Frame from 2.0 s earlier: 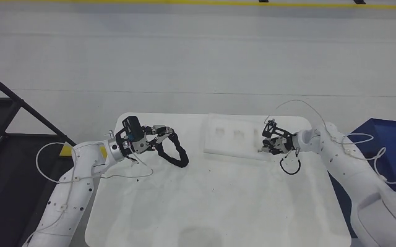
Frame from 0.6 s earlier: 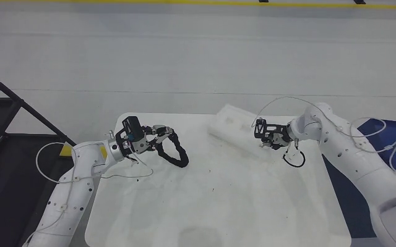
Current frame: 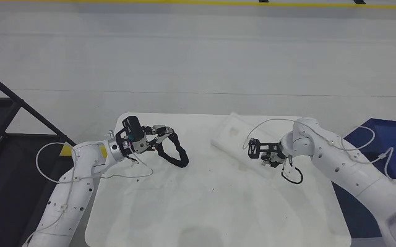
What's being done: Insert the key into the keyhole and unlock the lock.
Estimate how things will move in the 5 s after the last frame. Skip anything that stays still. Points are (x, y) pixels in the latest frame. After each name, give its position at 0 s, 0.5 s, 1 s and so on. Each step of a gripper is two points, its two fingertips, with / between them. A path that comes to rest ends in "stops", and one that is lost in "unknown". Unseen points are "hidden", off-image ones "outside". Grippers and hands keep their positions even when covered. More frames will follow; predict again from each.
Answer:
black chain lock: (171, 148) (171, 148) (171, 148) (171, 148) (171, 148) (171, 148) (179, 150) (191, 153) (208, 153) (212, 152) (213, 156)
small metal key: (264, 164) (258, 163) (258, 146) (255, 135) (248, 133) (241, 131) (239, 129) (239, 129) (233, 139) (231, 144) (231, 147)
white foam block: (246, 144) (241, 143) (241, 133) (241, 127) stops
robot's left gripper: (168, 129)/(169, 130) (168, 129)/(169, 130) (168, 129)/(169, 130) (168, 129)/(169, 130) (168, 129)/(169, 130) (168, 129)/(169, 130) (168, 129)/(169, 130) (196, 137)/(196, 138) (217, 138)/(217, 139) (220, 137)/(220, 138) (219, 140)/(219, 141)
robot's right gripper: (265, 163)/(265, 162) (259, 162)/(259, 162) (257, 143)/(258, 142) (260, 135)/(260, 135) (254, 138)/(254, 138) (241, 131)/(242, 131) (240, 129)/(240, 129) (239, 128)/(240, 128) (234, 140)/(234, 139) (233, 140)/(233, 140) (231, 148)/(232, 147)

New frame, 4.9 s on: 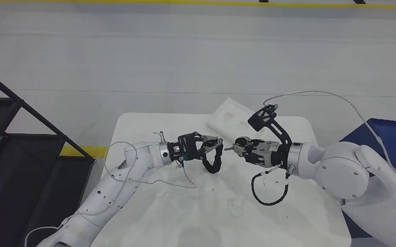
small metal key: (231, 148) (230, 144) (230, 143) (229, 142) (226, 141) (224, 140) (225, 137) (229, 134) (231, 142) (231, 146) (230, 147)
robot's left gripper: (218, 139)/(219, 141) (222, 142)/(223, 143) (223, 142)/(224, 143) (223, 140)/(223, 142) (222, 139)/(222, 140) (223, 139)/(223, 140) (216, 137)/(216, 138) (220, 133)/(220, 134) (220, 144)/(220, 145) (221, 150)/(221, 151) (220, 152)/(220, 153)
robot's right gripper: (232, 148)/(232, 147) (230, 144)/(231, 144) (230, 142)/(231, 142) (228, 142)/(229, 141) (225, 141)/(226, 141) (219, 146)/(227, 141) (225, 169)/(245, 134) (223, 168)/(241, 134) (237, 179)/(241, 132) (239, 170)/(237, 135) (232, 158)/(232, 145)

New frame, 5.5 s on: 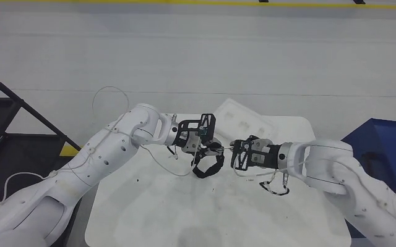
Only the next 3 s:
black chain lock: (208, 162) (211, 158) (216, 160) (218, 165) (216, 172) stops
small metal key: (230, 148) (229, 144) (229, 144) (230, 155) (232, 178) (232, 184) (232, 185)
robot's left gripper: (220, 151)/(220, 152) (223, 145)/(223, 146) (226, 142)/(226, 143) (218, 154)/(218, 155) (223, 180)/(222, 184) (214, 126)/(214, 161) (202, 74)/(206, 113)
robot's right gripper: (230, 149)/(231, 147) (228, 144)/(229, 143) (230, 141)/(231, 140) (236, 157)/(253, 131) (245, 166)/(264, 131) (248, 160)/(258, 123) (253, 131)/(259, 93)

